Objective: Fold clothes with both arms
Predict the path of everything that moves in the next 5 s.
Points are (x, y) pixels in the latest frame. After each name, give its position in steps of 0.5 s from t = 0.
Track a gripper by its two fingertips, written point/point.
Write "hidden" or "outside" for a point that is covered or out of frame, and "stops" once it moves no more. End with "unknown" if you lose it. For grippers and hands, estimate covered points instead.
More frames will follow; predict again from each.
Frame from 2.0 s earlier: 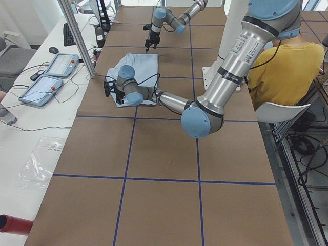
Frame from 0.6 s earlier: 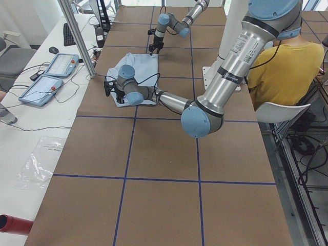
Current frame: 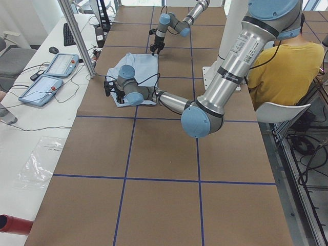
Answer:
light blue shirt: (135, 79) (136, 79) (137, 78) (146, 75) (163, 69) (181, 64) (181, 64) (181, 64) (181, 64) (181, 64) (177, 66)
robot's left gripper: (119, 102)/(118, 100) (119, 101)/(118, 99) (119, 101)/(119, 99) (125, 93)/(125, 91) (141, 83)/(140, 81) (149, 82)/(148, 79) (159, 85)/(156, 80) (171, 87)/(167, 81) (176, 89)/(172, 84) (176, 90)/(173, 86) (167, 89)/(167, 89)
robot's right gripper: (153, 55)/(158, 54) (155, 55)/(156, 55) (157, 53)/(157, 53) (171, 47)/(171, 47) (200, 46)/(200, 46) (216, 45)/(217, 43) (206, 46)/(211, 42) (175, 46)/(182, 44) (167, 46)/(174, 44) (166, 47)/(172, 45) (165, 51)/(171, 49)

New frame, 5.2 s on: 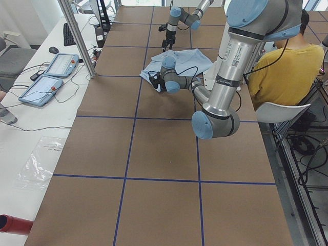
light blue shirt: (176, 68) (168, 71) (159, 75) (157, 76) stops
robot's left gripper: (162, 89)/(162, 89) (141, 88)/(141, 88) (122, 86)/(122, 86) (118, 88)/(117, 84) (114, 90)/(113, 85) (116, 92)/(115, 86) (117, 93)/(116, 88) (118, 93)/(117, 87) (118, 92)/(117, 86) stops
robot's right gripper: (164, 52)/(170, 49) (164, 52)/(170, 49) (162, 50)/(168, 48) (161, 51)/(167, 49) (173, 63)/(177, 58) (182, 70)/(181, 64) (184, 73)/(180, 66) (185, 75)/(181, 67) (185, 67)/(181, 60) (184, 60)/(181, 52) (179, 62)/(176, 54)

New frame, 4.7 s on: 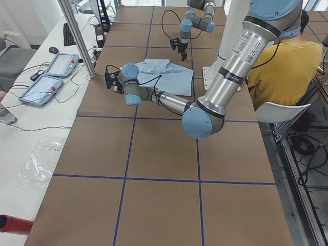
robot's right gripper: (183, 60)/(180, 53) (176, 66)/(173, 58) (173, 72)/(170, 64) (170, 68)/(167, 59) (168, 57)/(165, 49) (169, 56)/(168, 48) (176, 62)/(180, 56) (181, 66)/(188, 63) (184, 68)/(192, 66) (186, 70)/(194, 68) (187, 72)/(195, 70)

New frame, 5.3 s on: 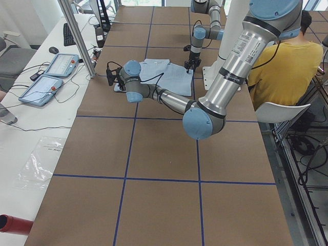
robot's left gripper: (119, 86)/(118, 80) (119, 86)/(118, 80) (120, 86)/(119, 80) (125, 84)/(124, 78) (138, 84)/(136, 78) (164, 80)/(161, 76) (181, 87)/(178, 83) (190, 91)/(186, 86) (194, 92)/(190, 87) (197, 93)/(193, 88) (197, 93)/(193, 89)
robot's right gripper: (187, 73)/(194, 71) (189, 72)/(190, 72) (188, 70)/(188, 70) (189, 66)/(190, 66) (191, 66)/(191, 66) stops

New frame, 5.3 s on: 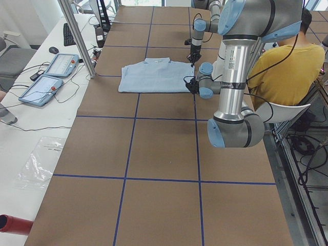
light blue shirt: (157, 77) (157, 77) (156, 76) (153, 76) (149, 76) (146, 76) (143, 76) stops
robot's left gripper: (195, 91)/(195, 91) (196, 89)/(196, 89) (197, 82)/(197, 82) (194, 73)/(194, 72) (173, 66)/(173, 66) (150, 72)/(150, 72) (134, 77)/(134, 77) (125, 79)/(125, 79) (123, 82)/(123, 82) (118, 87)/(117, 83) (112, 100)/(112, 96)
robot's right gripper: (192, 67)/(192, 67) (192, 67)/(192, 67) (192, 63)/(192, 63) (184, 56)/(184, 56) (169, 51)/(169, 51) (151, 54)/(151, 54) (135, 59)/(135, 59) (127, 61)/(128, 61) (126, 64)/(126, 63) (122, 60)/(129, 58) (124, 49)/(131, 46)

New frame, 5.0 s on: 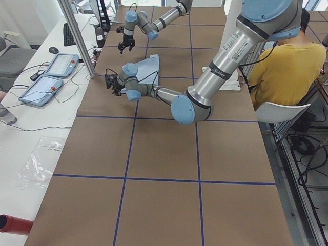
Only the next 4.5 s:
robot's left gripper: (112, 101)/(112, 97) (108, 118)/(110, 113) (111, 136)/(117, 123) (120, 144)/(128, 129) (123, 146)/(130, 131) (125, 148)/(132, 133) (127, 152)/(134, 136) (127, 160)/(135, 144) (128, 164)/(135, 146) (129, 161)/(134, 143)
robot's right gripper: (124, 49)/(131, 45) (130, 31)/(134, 27) (139, 14)/(140, 10) (147, 3)/outside outside (150, 0)/outside (154, 4)/outside (161, 8)/(160, 4) (162, 9)/(162, 5) (162, 10)/(161, 6)

